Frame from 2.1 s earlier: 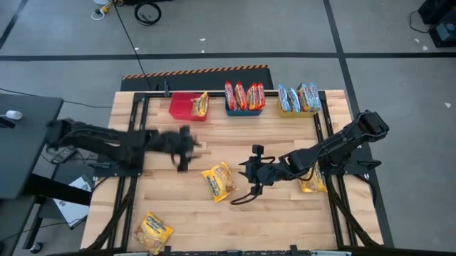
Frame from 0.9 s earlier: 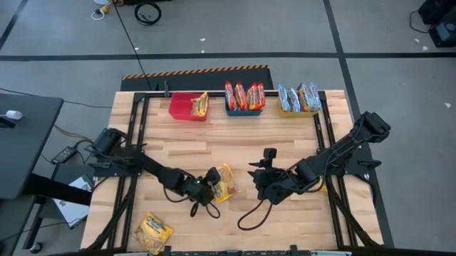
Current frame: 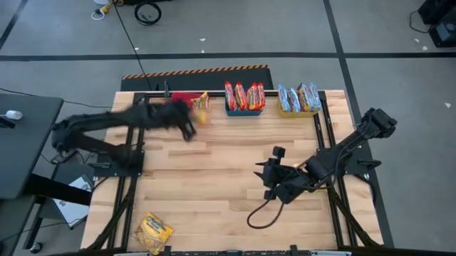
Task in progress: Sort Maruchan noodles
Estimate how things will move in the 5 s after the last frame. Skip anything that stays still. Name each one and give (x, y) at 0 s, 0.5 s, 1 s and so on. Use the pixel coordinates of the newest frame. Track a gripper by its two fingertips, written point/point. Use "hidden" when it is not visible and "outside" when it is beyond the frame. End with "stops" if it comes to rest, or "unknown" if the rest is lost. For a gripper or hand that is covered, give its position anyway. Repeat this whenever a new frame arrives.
yellow noodle packet: (199, 114) (182, 100) (186, 101) (192, 100) stops
robot's left gripper: (192, 119)/(192, 119) (179, 99)/(179, 99) (185, 101)/(185, 101) (189, 100)/(191, 99) (181, 93)/(187, 93) (179, 129)/(183, 137) (159, 193)/(161, 203) (154, 220)/(157, 232) (155, 216)/(153, 228) (153, 226)/(150, 234) (153, 226)/(148, 236)
robot's right gripper: (255, 171)/(256, 164) (254, 176)/(255, 169) (256, 183)/(257, 175) (255, 182)/(256, 174) (255, 180)/(256, 173) (251, 167)/(252, 160) (252, 172)/(253, 165) (253, 187)/(253, 179) (256, 194)/(256, 186) (255, 193)/(255, 185) (254, 190)/(254, 182)

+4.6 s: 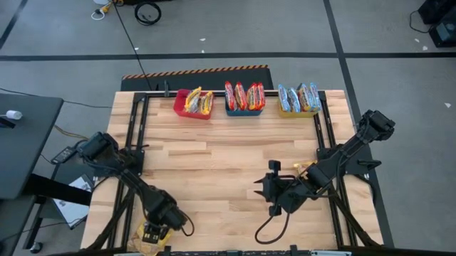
red plastic bin: (193, 105) (193, 105) (193, 105) (193, 105) (193, 105) (193, 106) (196, 108) (198, 110) (202, 113) stops
yellow noodle packet: (192, 100) (192, 100) (192, 100) (192, 100) (192, 100) (193, 101) (197, 103) (200, 105) (204, 108) (204, 109) (201, 110)
yellow noodle packet: (150, 237) (151, 227) (151, 217) (157, 191) (172, 156) hidden hidden hidden (194, 111) (193, 114) (189, 115)
robot's left gripper: (152, 226)/(150, 235) (152, 226)/(147, 236) (149, 230)/(149, 231) (160, 181)/(160, 181) (177, 140)/(177, 140) (171, 101)/(171, 101) (174, 83)/(174, 83) (186, 90)/(186, 90) (194, 102)/(194, 102) (189, 111)/(188, 111) (187, 111)/(182, 116)
robot's right gripper: (255, 191)/(255, 183) (255, 190)/(255, 182) (256, 190)/(256, 182) (255, 189)/(255, 181) (249, 169)/(250, 162) (246, 155)/(247, 148) (252, 155)/(253, 148) (260, 158)/(261, 151) (260, 158)/(261, 151) (260, 157)/(261, 150) (258, 148)/(260, 141)

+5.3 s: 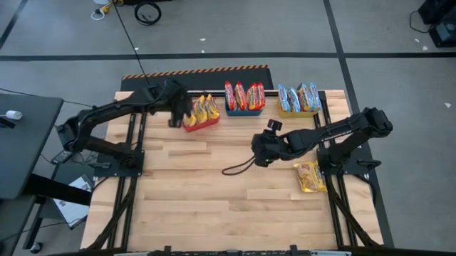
red plastic bin: (199, 114) (199, 114) (199, 114) (198, 114) (197, 115) (193, 117) (190, 121) (190, 123) (190, 123) (190, 124) (195, 126)
yellow noodle packet: (212, 107) (212, 107) (212, 107) (212, 107) (211, 108) (208, 110) (205, 114) (203, 117) stops
yellow noodle packet: (200, 110) (200, 110) (200, 110) (200, 109) (200, 109) (196, 110) (192, 115) (190, 118) (190, 118) (191, 119) (196, 123)
yellow noodle packet: (189, 115) (189, 115) (189, 115) (188, 113) (187, 111) (184, 112) (180, 115) (178, 118) (179, 119) (180, 121) (187, 126)
yellow noodle packet: (311, 176) (311, 176) (311, 176) (311, 176) (311, 176) (311, 176) (311, 176) (307, 177) (297, 179) (284, 180) (259, 177)
robot's left gripper: (186, 101)/(186, 111) (187, 87)/(195, 93) (199, 106)/(207, 110) (202, 109)/(211, 111) (205, 112)/(213, 114) (197, 112)/(197, 112) (189, 119)/(189, 119) (185, 126)/(188, 127) (167, 118)/(175, 122) (179, 119)/(185, 123) (201, 104)/(206, 108)
robot's right gripper: (256, 142)/(259, 135) (252, 141)/(254, 134) (249, 145)/(250, 138) (253, 151)/(253, 144) (257, 155)/(257, 148) (268, 157)/(268, 150) (279, 163)/(281, 156) (303, 177)/(309, 172) (321, 180)/(326, 174) (280, 185)/(283, 178) (262, 161)/(264, 153)

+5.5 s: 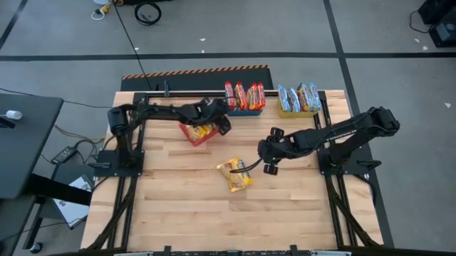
red plastic bin: (199, 128) (184, 130) (177, 130) (176, 128) (174, 124) (170, 123) stops
yellow noodle packet: (208, 121) (195, 128) (189, 129) (188, 125) (186, 120) (182, 119) stops
yellow noodle packet: (201, 126) (185, 128) (179, 127) (178, 124) (175, 120) (172, 117) stops
yellow noodle packet: (194, 131) (177, 128) (169, 126) (168, 124) (165, 119) (162, 116) stops
yellow noodle packet: (235, 174) (235, 174) (235, 174) (235, 174) (235, 174) (235, 174) (235, 174) (234, 175) (232, 176) (229, 172) (227, 168)
robot's left gripper: (221, 112)/(225, 118) (197, 125)/(200, 132) (191, 134)/(192, 141) (186, 131)/(188, 139) (185, 124)/(185, 124) (170, 128)/(170, 128) (171, 128)/(171, 128) (172, 128)/(172, 128) (173, 126)/(176, 130) (197, 126)/(200, 133) (228, 158)/(230, 167)
robot's right gripper: (262, 155)/(263, 148) (262, 156)/(264, 148) (256, 160)/(256, 151) (254, 161)/(254, 153) (251, 163)/(252, 155) (250, 163)/(250, 155) (258, 175)/(254, 164) (254, 178)/(246, 172) (246, 186)/(240, 181) (238, 182)/(238, 181) (243, 169)/(241, 162)

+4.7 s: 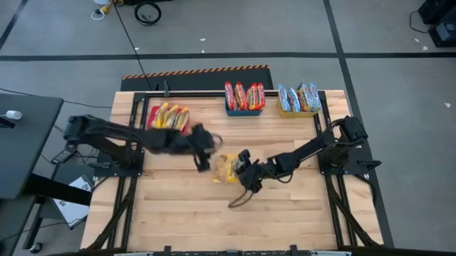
yellow noodle packet: (160, 115) (160, 115) (160, 115) (160, 115) (160, 115) (160, 115) (160, 115) (160, 115) (160, 115) (162, 118) (165, 124)
yellow noodle packet: (227, 169) (227, 168) (223, 167) (210, 168) (209, 168) (210, 167) (212, 164) (205, 155) (158, 122) (159, 118) (162, 120)
robot's left gripper: (216, 143)/(217, 151) (231, 154)/(234, 165) (235, 159)/(238, 170) (228, 166)/(229, 170) (224, 165)/(224, 166) (223, 160)/(223, 170) (219, 164)/(220, 169) (215, 149)/(215, 150) (165, 116)/(165, 116) (142, 99)/(142, 99) (171, 113)/(171, 113)
robot's right gripper: (236, 174)/(235, 172) (259, 167)/(257, 157) (266, 163)/(265, 153) (265, 165)/(264, 155) (267, 164)/(266, 154) (276, 161)/(276, 151) stops

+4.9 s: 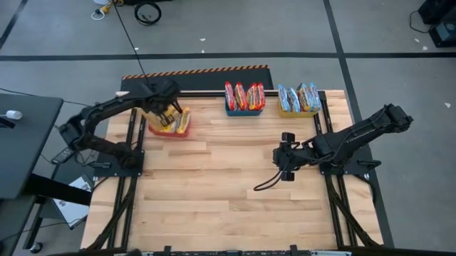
red plastic bin: (169, 123) (181, 144) (193, 164) (193, 164) (193, 164) (193, 164) (193, 164) (193, 164) (190, 162) (189, 162) (199, 167)
yellow noodle packet: (183, 121) (195, 147) (207, 174) (207, 174) (207, 174) (207, 174) (207, 173) (206, 172) (203, 170) (204, 169) (214, 176)
yellow noodle packet: (172, 120) (186, 144) (199, 168) (199, 168) (199, 168) (199, 168) (199, 168) (198, 167) (196, 165) (196, 165) (206, 171)
yellow noodle packet: (162, 119) (177, 141) (192, 162) (192, 162) (192, 162) (192, 162) (192, 162) (191, 161) (188, 160) (189, 160) (198, 166)
yellow noodle packet: (160, 115) (172, 138) (185, 161) (185, 160) (185, 159) (185, 159) (186, 159) (186, 160) (183, 158) (183, 158) (191, 161)
robot's left gripper: (162, 108)/(162, 108) (190, 139)/(190, 139) (187, 157)/(187, 157) (194, 157)/(194, 157) (196, 155)/(195, 158) (204, 154)/(203, 162) (202, 157)/(203, 162) (197, 156)/(198, 162) (193, 154)/(196, 162) (192, 156)/(193, 156) (201, 154)/(201, 155)
robot's right gripper: (273, 162)/(274, 152) (274, 162)/(274, 152) (274, 162)/(275, 152) (273, 159)/(275, 150) (272, 155)/(274, 146) (272, 154)/(274, 145) (271, 152)/(273, 142) (271, 154)/(273, 144) (271, 154)/(272, 144) (272, 158)/(272, 148) (272, 158)/(272, 149)

